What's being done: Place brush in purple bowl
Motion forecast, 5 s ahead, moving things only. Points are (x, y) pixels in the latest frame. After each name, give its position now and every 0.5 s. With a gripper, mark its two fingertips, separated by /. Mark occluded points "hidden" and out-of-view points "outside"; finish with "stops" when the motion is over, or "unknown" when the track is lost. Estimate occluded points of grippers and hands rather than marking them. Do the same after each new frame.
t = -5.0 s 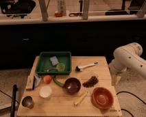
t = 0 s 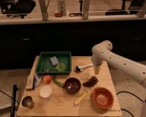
robot's right gripper: (97, 74)/(92, 61) (96, 73)/(91, 61) (96, 73)/(90, 61) (96, 72)/(90, 61) stops

